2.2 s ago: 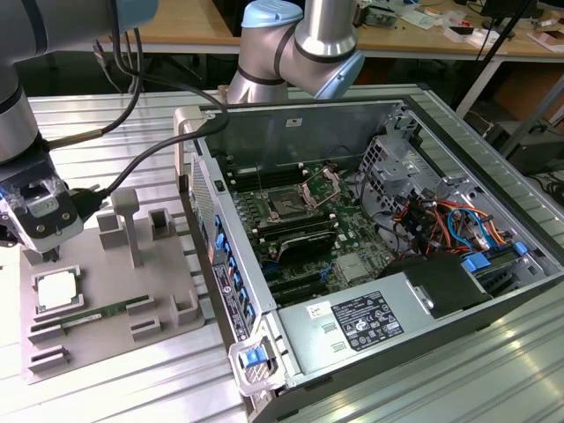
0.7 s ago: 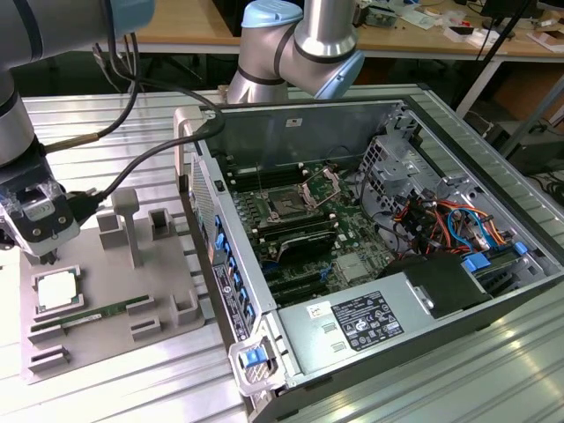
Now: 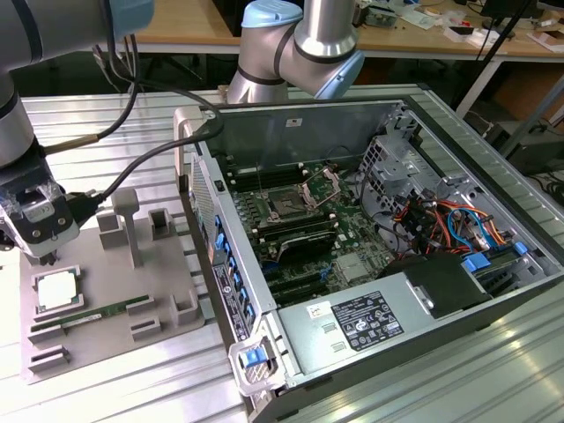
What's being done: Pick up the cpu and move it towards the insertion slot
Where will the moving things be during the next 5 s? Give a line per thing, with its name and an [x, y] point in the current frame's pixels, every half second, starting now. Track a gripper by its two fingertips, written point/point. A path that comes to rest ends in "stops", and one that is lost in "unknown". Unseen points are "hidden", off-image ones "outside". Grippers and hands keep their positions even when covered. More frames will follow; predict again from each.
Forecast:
gripper: [51, 257]/[50, 257] [51, 258]/[50, 258] [51, 259]/[50, 259] [50, 261]/[50, 261] [51, 263]/[50, 263] [51, 266]/[51, 266] [52, 268]/[51, 268] [52, 270]/[52, 270] [53, 272]/[52, 272] [54, 275]/[53, 275] [54, 277]/[54, 277]

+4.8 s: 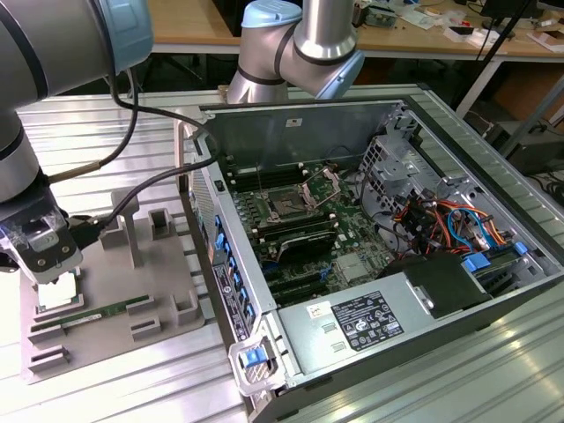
gripper: [54, 276]/[54, 276] [55, 278]/[54, 278] [56, 281]/[55, 281] [57, 283]/[56, 283] [57, 284]/[57, 284] [58, 286]/[57, 286] [58, 287]/[58, 287] stops

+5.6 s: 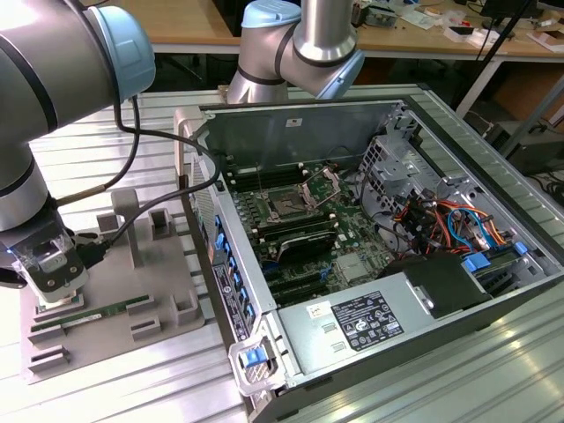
gripper: [60, 290]/[60, 290] [66, 289]/[54, 291] [76, 285]/[42, 293] [79, 285]/[39, 294] [81, 284]/[36, 294] [82, 284]/[36, 295] [82, 283]/[37, 295] [82, 285]/[38, 297] stops

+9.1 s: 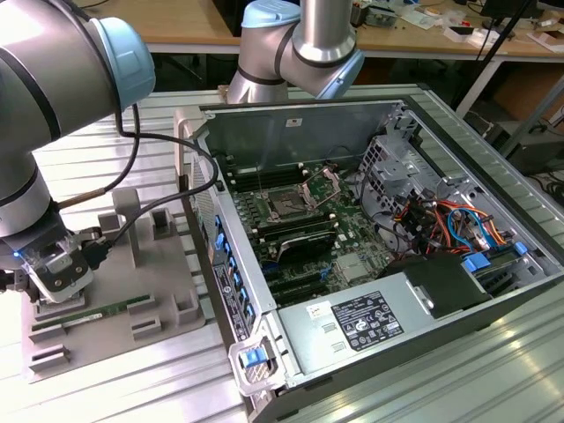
silver square CPU: [57, 286] [56, 285] [55, 284] [54, 281] [53, 279] [52, 278] [51, 277] [50, 276] [49, 275] [47, 273] [45, 270]
gripper: [79, 283]/[41, 294] [79, 281]/[40, 292] [78, 279]/[39, 289] [77, 276]/[38, 286] [75, 272]/[36, 283] [75, 270]/[35, 281] [73, 268]/[33, 279] [74, 276]/[33, 287] [73, 275]/[32, 286] [72, 272]/[30, 283] [70, 269]/[27, 280]

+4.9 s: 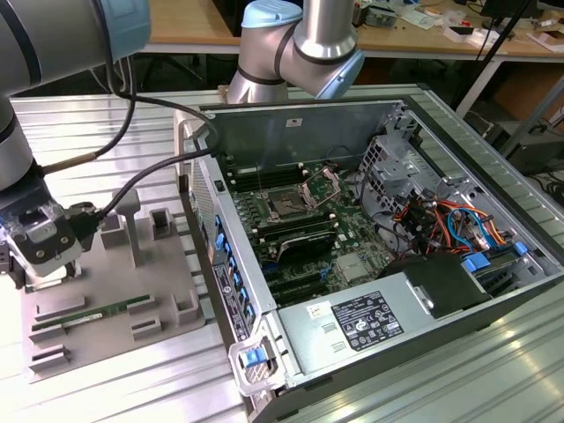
silver square CPU: [46, 271] [44, 268] [42, 265] [38, 258] [34, 253] [28, 244] [23, 236] [18, 228] [9, 213] [3, 204] [1, 201]
gripper: [70, 269]/[28, 281] [69, 266]/[25, 277] [67, 263]/[23, 274] [64, 257]/[19, 268] [61, 251]/[15, 262] [58, 245]/[10, 256] [53, 236]/[4, 247] [51, 230]/outside [44, 217]/outside [39, 207]/outside [38, 205]/outside

